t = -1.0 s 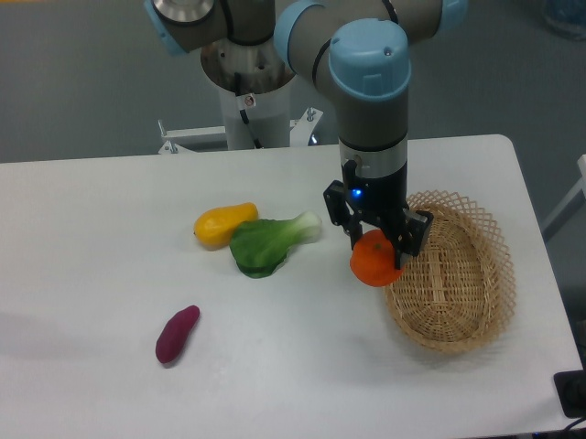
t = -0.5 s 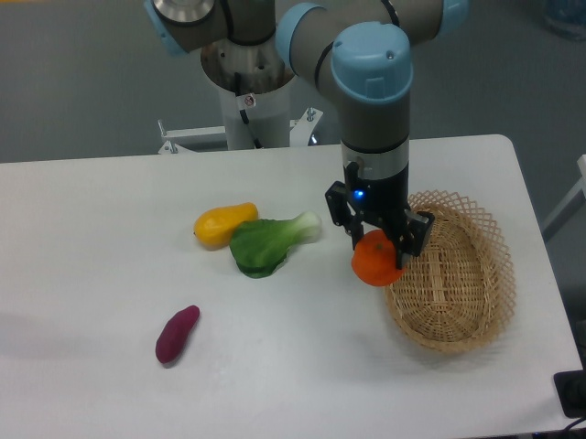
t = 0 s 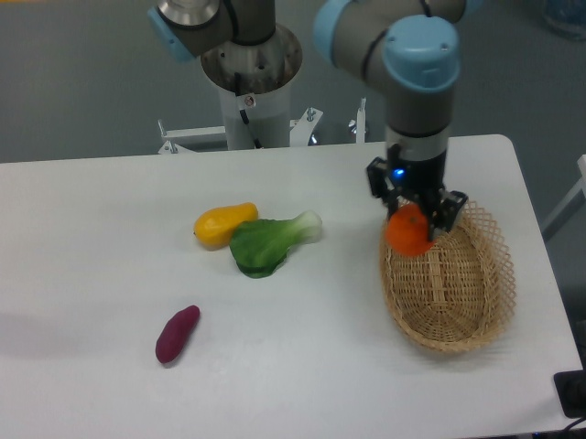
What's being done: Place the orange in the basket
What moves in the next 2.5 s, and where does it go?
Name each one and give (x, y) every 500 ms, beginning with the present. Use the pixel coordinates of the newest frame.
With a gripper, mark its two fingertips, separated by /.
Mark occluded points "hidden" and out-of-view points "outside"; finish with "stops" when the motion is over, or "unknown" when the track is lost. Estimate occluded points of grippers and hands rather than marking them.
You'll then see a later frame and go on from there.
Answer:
orange: (409, 230) (437, 230) (432, 249) (428, 254) (427, 255) (423, 256)
gripper: (427, 235)/(393, 219) (456, 234)/(426, 218) (449, 253)/(418, 241) (447, 255)/(413, 243) (452, 255)/(410, 240) (468, 255)/(419, 238)

